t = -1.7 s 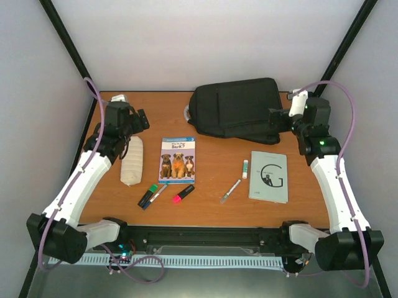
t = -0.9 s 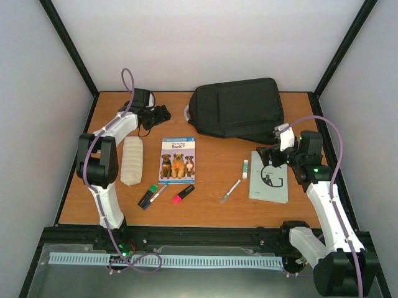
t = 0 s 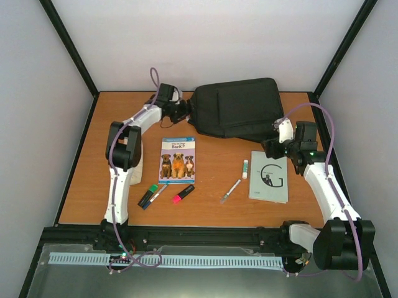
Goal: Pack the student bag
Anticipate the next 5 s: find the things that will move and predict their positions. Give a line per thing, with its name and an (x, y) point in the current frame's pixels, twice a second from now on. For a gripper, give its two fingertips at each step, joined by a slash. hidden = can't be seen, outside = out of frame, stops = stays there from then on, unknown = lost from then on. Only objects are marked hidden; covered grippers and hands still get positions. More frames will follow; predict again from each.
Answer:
black backpack: (236, 110) (244, 112) (251, 114) (252, 114) (252, 114) (252, 114) (251, 115) (246, 120) (239, 126) (232, 133) (227, 137)
robot's left gripper: (186, 118)/(198, 110) (200, 129)/(208, 123) (225, 150)/(237, 147) (193, 146)/(211, 147) (147, 148)/(171, 150) (141, 151)/(166, 153) stops
robot's right gripper: (262, 144)/(279, 138) (266, 146)/(284, 141) (273, 145)/(293, 142) (256, 135)/(270, 129) (222, 135)/(233, 127) (211, 132)/(223, 122) (215, 133)/(219, 129) (214, 145)/(215, 144) (220, 157)/(221, 156) (222, 164)/(222, 163) (222, 173)/(222, 172)

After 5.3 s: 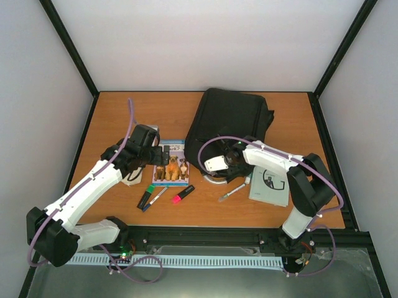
black backpack: (228, 133) (225, 128) (226, 128) (225, 127) (227, 124) (226, 123) (226, 123) (226, 123) (223, 122) stops
robot's left gripper: (144, 151)/(168, 153) (145, 151)/(169, 153) (146, 152)/(170, 155) (146, 153)/(170, 156) (147, 153)/(170, 156) (148, 154)/(172, 157) (165, 143)/(187, 142) (183, 123)/(202, 121) (185, 136)/(200, 132) (175, 119)/(194, 115) (224, 145)/(239, 150)
robot's right gripper: (227, 164)/(227, 164) (222, 159)/(222, 158) (232, 152)/(231, 152) (226, 160)/(226, 160) (236, 151)/(236, 150) (237, 154)/(231, 143) (245, 137)/(257, 122) (261, 136)/(277, 134) (250, 131)/(263, 129) (279, 130)/(296, 128) (288, 168)/(307, 165)

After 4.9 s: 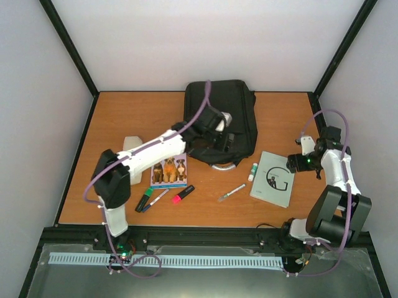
white and green glue stick: (252, 172) hidden hidden hidden hidden hidden hidden (200, 183) stops
robot's left gripper: (219, 139)/(235, 143) (241, 164)/(250, 170) (246, 171)/(255, 176) (245, 172)/(251, 176) (224, 180)/(227, 183) (192, 185)/(196, 187) (187, 180)/(201, 185) (222, 167)/(237, 171) (238, 175)/(251, 175) (244, 178)/(257, 175) (252, 176)/(265, 171)
robot's right gripper: (288, 166)/(306, 164) (293, 168)/(312, 166) (291, 171)/(310, 169) (290, 172)/(309, 171) (290, 172)/(308, 171) (287, 176)/(304, 175) (283, 181)/(297, 180) (275, 171)/(288, 169) (276, 169)/(287, 168) stops

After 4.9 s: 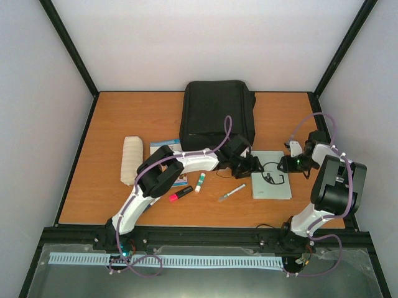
grey Gatsby book: (270, 174) (272, 174) (275, 173) (276, 171) (275, 167) (252, 152) (222, 134) (213, 123) (219, 121) (227, 122) (240, 125)
robot's left gripper: (251, 176)/(264, 172) (254, 176)/(265, 171) (258, 177)/(270, 171) (262, 173)/(269, 169) (266, 167)/(269, 165) (246, 150)/(249, 149) (202, 131)/(204, 130) (199, 123)/(200, 123) (203, 119)/(204, 118) (215, 123)/(215, 122) (218, 120)/(219, 119)
robot's right gripper: (278, 168)/(285, 168) (278, 167)/(287, 167) (277, 167)/(288, 166) (278, 165)/(288, 165) (282, 165)/(293, 165) (285, 150)/(298, 148) (263, 136)/(269, 134) (244, 136)/(247, 133) (245, 142)/(243, 138) (246, 135)/(244, 134) (248, 132)/(247, 132)

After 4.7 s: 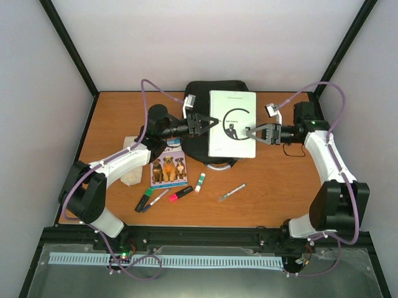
black backpack: (218, 123) (218, 123) (218, 123) (218, 123) (218, 123) (217, 122) (218, 121) (220, 120) (222, 119) (224, 119) (225, 119)
grey Gatsby book: (233, 124) (246, 125) (259, 127) (268, 129) (271, 132) (271, 132) (272, 133) (269, 137) (259, 149) (247, 161) (234, 169)
robot's left gripper: (217, 122)/(218, 121) (219, 120)/(219, 119) (201, 127)/(212, 126) (206, 143)/(215, 152) (212, 147)/(218, 159) (211, 148)/(216, 159) (215, 147)/(215, 147) (218, 125)/(219, 125) (220, 117)/(220, 117) (224, 115)/(224, 115) (227, 119)/(227, 119)
robot's right gripper: (247, 133)/(245, 133) (248, 131)/(248, 132) (261, 131)/(263, 131) (275, 138)/(278, 138) (276, 142)/(279, 141) (276, 142)/(279, 142) (277, 142)/(281, 142) (276, 143)/(278, 144) (267, 151)/(269, 153) (258, 169)/(259, 172) (244, 168)/(246, 171)

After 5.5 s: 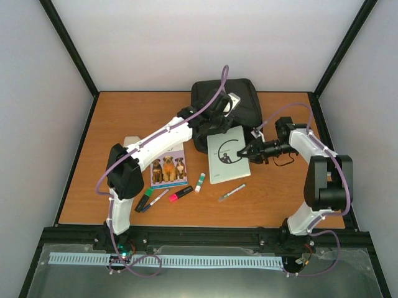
black backpack: (226, 120) (228, 119) (227, 118) (227, 117) (226, 118) (222, 118) (221, 120) (219, 122) (215, 126) stops
grey Gatsby book: (228, 155) (226, 152) (227, 151) (228, 148) (228, 146) (227, 141) (228, 143) (226, 146) (217, 151) stops
robot's left gripper: (228, 117)/(228, 118) (231, 116)/(231, 117) (231, 118)/(231, 119) (230, 119)/(230, 119) (231, 119)/(231, 120) (231, 122)/(231, 122) (230, 122)/(231, 123) (228, 127)/(228, 127) (215, 127)/(215, 127) (215, 126)/(215, 126) (218, 129)/(218, 129)
robot's right gripper: (238, 155)/(239, 157) (236, 152)/(237, 154) (235, 151)/(237, 153) (234, 147)/(236, 149) (236, 147)/(237, 149) (235, 140)/(237, 143) (241, 140)/(248, 146) (249, 144)/(254, 142) (239, 169)/(243, 158) (219, 178)/(220, 166) (222, 178)/(222, 167)

